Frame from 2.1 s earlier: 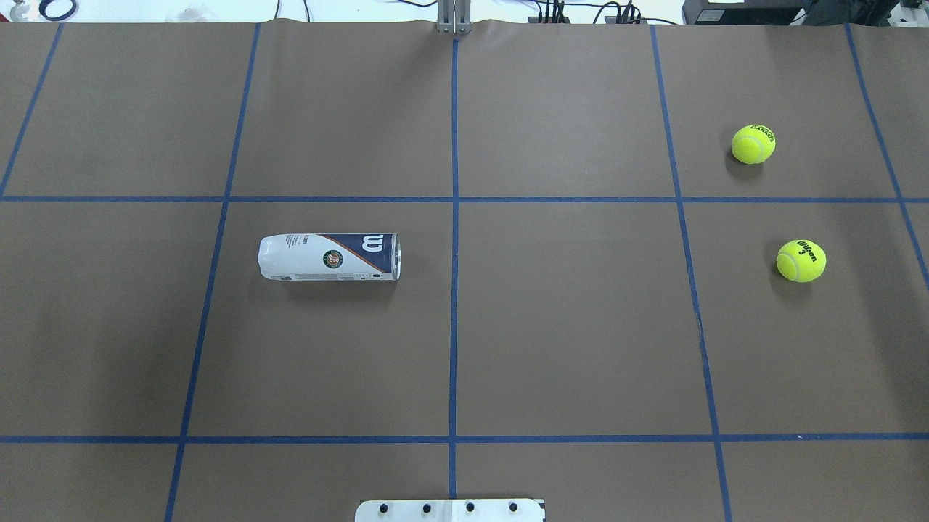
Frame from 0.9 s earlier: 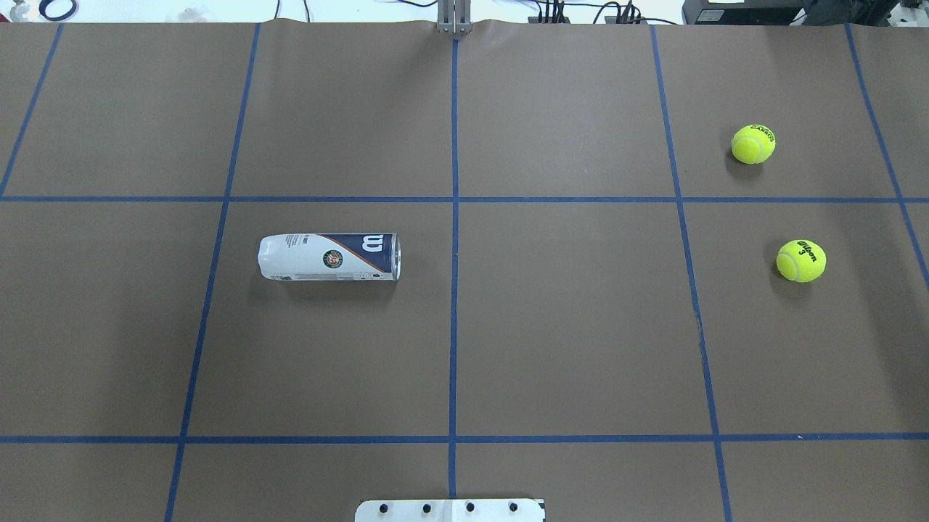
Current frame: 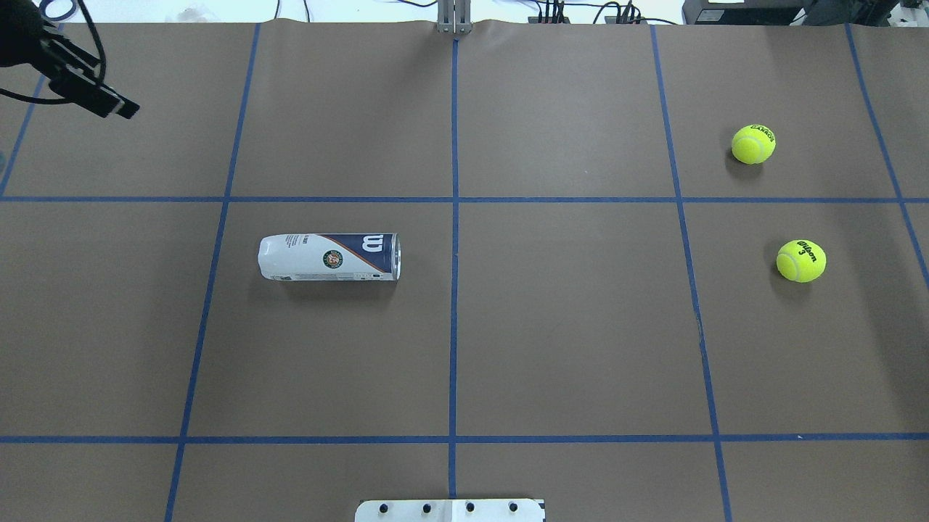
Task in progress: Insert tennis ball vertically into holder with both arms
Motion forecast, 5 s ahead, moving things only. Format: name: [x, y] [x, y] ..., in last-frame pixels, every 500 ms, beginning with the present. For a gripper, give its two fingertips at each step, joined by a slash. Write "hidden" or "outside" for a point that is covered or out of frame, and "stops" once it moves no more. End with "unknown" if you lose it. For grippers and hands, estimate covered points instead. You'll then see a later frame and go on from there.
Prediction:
robot's left gripper: [103, 72]/[139, 115] [275, 145]/[296, 194] [382, 185]/[393, 243] [405, 201]/[411, 259] [401, 212]/[403, 268] [398, 221]/[399, 275] [397, 224]/[398, 277] [398, 231]/[398, 283] [399, 235]/[400, 287] [399, 237]/[399, 286] [401, 235]/[402, 278]

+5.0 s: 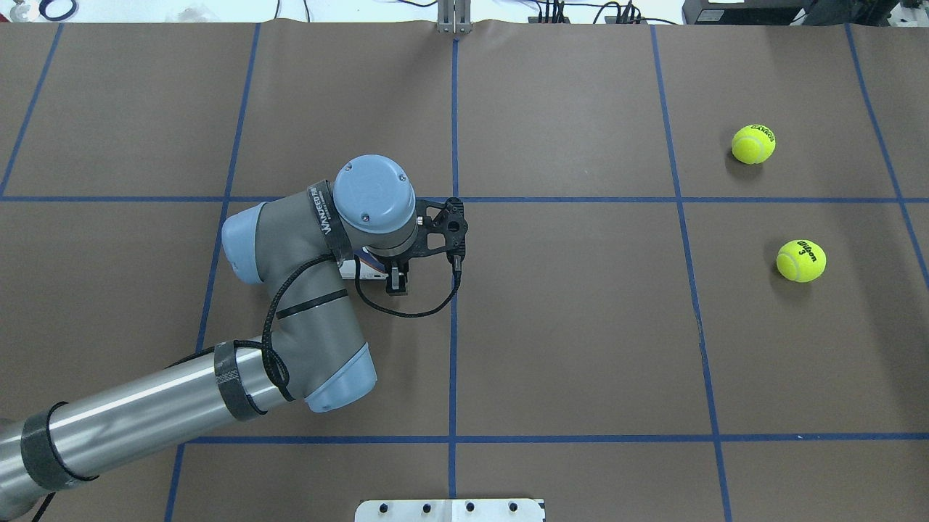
white and blue tennis ball can: [331, 255] [377, 234] [423, 201] [461, 172] [451, 177] [440, 182] [433, 187] [431, 189] [430, 191] stops
robot's left gripper: [401, 236]/[401, 279] [432, 197]/[439, 243] [485, 141]/[510, 187] [469, 106]/[504, 147] [433, 122]/[464, 159] [420, 122]/[452, 158] [414, 136]/[446, 170] [413, 139]/[445, 173] [413, 141]/[446, 175] [407, 137]/[447, 178] [413, 112]/[456, 156]

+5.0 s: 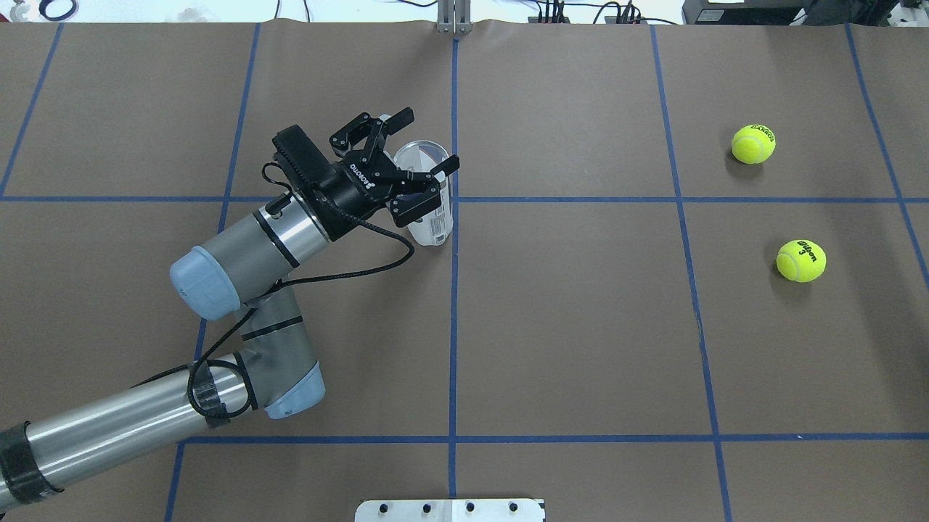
yellow Wilson tennis ball: [801, 261] [801, 261] [801, 261] [801, 261] [801, 261] [801, 261] [801, 261] [803, 261] [803, 258] [799, 249] [795, 240]
robot's left gripper: [413, 113]/[456, 157] [333, 124]/[379, 169] [290, 154]/[334, 195] [290, 167]/[332, 206] [292, 169]/[334, 207] [292, 171]/[334, 209] [292, 171]/[334, 209] [292, 171]/[334, 209] [291, 172]/[333, 210] [291, 172]/[333, 209] [310, 170]/[352, 206]
robot's right gripper: outside outside outside [835, 194]/[889, 198] [801, 232]/[855, 229] [796, 247]/[849, 240] [788, 257]/[840, 248] [785, 262]/[835, 251] [780, 265]/[830, 253] [782, 266]/[818, 258] [773, 244]/[808, 236]

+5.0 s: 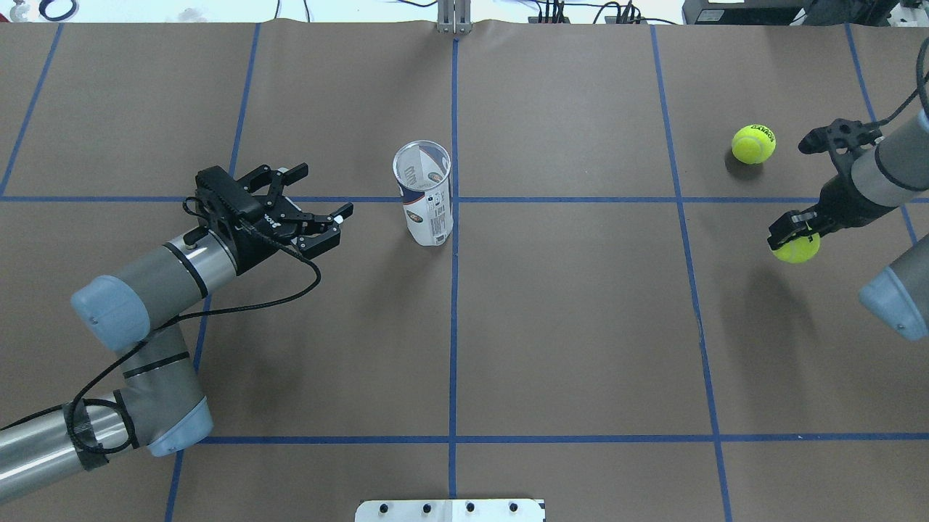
yellow Wilson tennis ball: [795, 241] [782, 208] [768, 175] [759, 155] [755, 151] [753, 149] [753, 149] [753, 149] [753, 149] [751, 146] [742, 137]
robot's left gripper: [309, 170]/[351, 206] [334, 191]/[373, 227] [369, 227]/[405, 265] [393, 220]/[430, 258] [385, 205]/[422, 241] [392, 204]/[430, 239] [402, 198]/[440, 233] [402, 185]/[440, 219] [408, 182]/[447, 216] [414, 184]/[453, 217] [424, 187]/[462, 220]
robot's right gripper: [773, 246]/[808, 238] [761, 197]/[794, 193] [747, 168]/[782, 168] [736, 156]/[771, 156] [733, 152]/[768, 153] [731, 150]/[766, 151] [731, 150]/[766, 151] [731, 150]/[766, 151] [730, 149]/[765, 150] [729, 148]/[764, 148] [719, 138]/[755, 140]

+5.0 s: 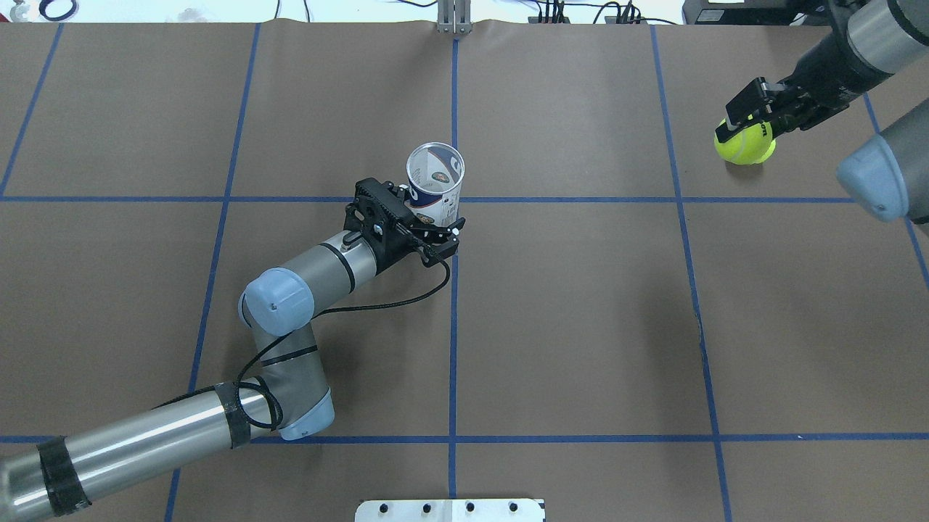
yellow Wilson tennis ball: [743, 138] [697, 121] [610, 120] [519, 122] [449, 125] [430, 129] [432, 138] [433, 146] stops
robot's right gripper: [720, 139]/[755, 141] [677, 119]/[714, 125] [598, 108]/[638, 120] [486, 115]/[531, 130] [411, 124]/[459, 137] [404, 122]/[450, 135] [407, 134]/[453, 146] [409, 138]/[457, 149] [402, 132]/[465, 148] [401, 130]/[462, 146] [422, 134]/[438, 138]

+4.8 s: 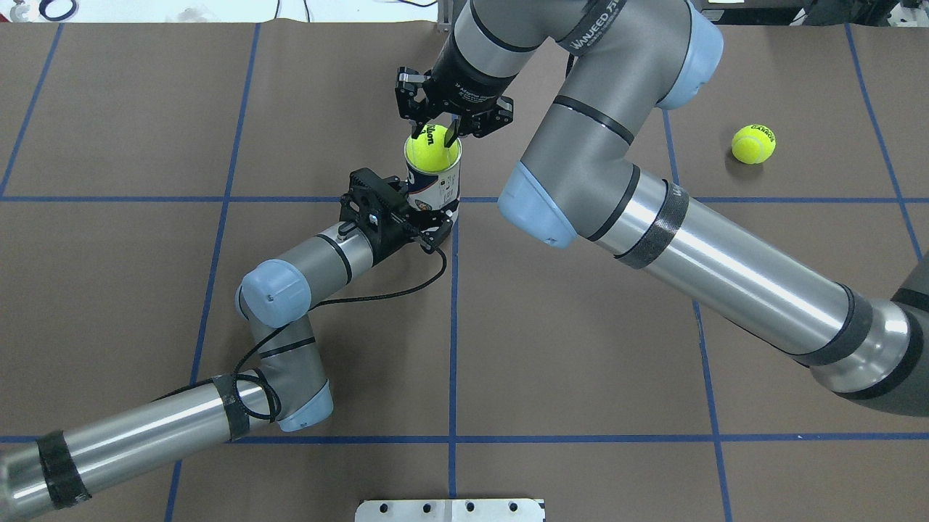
white and blue tennis ball can: [433, 186] [433, 185] [433, 184] [433, 184] [433, 183] [433, 182] [434, 180] [432, 177] [429, 171] [427, 166] [427, 164]
yellow Wilson tennis ball: [433, 149] [433, 158] [433, 167] [433, 171] [433, 173] [433, 172] [432, 170] [431, 168] [429, 163] stops
robot's left gripper: [429, 182]/[456, 203] [429, 181]/[455, 202] [429, 181]/[455, 203] [429, 181]/[456, 202] [429, 180]/[456, 202] [430, 179]/[457, 201] [430, 177]/[457, 199] [428, 175]/[456, 197] [425, 169]/[453, 191] stops
robot's right gripper: [415, 134]/[446, 141] [431, 135]/[431, 135] [433, 141]/[433, 141] [427, 152]/[427, 152] [448, 107]/[448, 107] [622, 27]/[653, 33] [737, 67]/[786, 58] [751, 107]/[797, 92] [734, 135]/[779, 121] [735, 155]/[779, 139] [734, 152]/[766, 141]

